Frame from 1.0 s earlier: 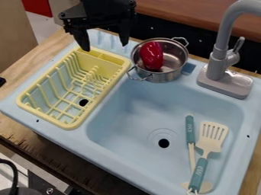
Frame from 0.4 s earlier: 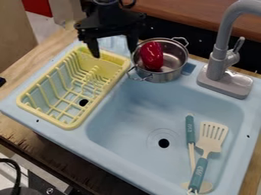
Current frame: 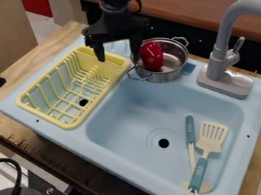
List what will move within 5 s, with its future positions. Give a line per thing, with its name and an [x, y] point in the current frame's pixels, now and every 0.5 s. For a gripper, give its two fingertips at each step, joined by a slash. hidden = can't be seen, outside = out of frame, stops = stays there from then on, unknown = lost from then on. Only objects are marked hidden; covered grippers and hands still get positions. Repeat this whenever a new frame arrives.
steel pot: [159, 60] [159, 60] [159, 59] [156, 58] [160, 53] [159, 57] [150, 78] [146, 103] [150, 118] [146, 125] [145, 127]
red bell pepper: [152, 55] [157, 55] [162, 55] [161, 55] [161, 50] [159, 55] [150, 76] [147, 100] [153, 116] [151, 123] [151, 126]
black robot gripper: [102, 61]/[136, 60] [111, 63]/[145, 59] [114, 67]/[145, 62] [121, 65]/[142, 61] [130, 64]/[139, 60] [130, 68]/[137, 64] [117, 85]/[124, 83] [113, 109]/[121, 107] [119, 125]/[126, 123] [115, 130]/[122, 129] [114, 132]/[122, 131]

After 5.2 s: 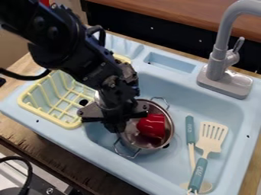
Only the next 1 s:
steel pot: [144, 127] [136, 128] [135, 128]
red bell pepper: [151, 126] [145, 124] [146, 125]
black robot gripper: [114, 133]/[122, 131] [97, 142]/[119, 138] [93, 138]/[127, 133]

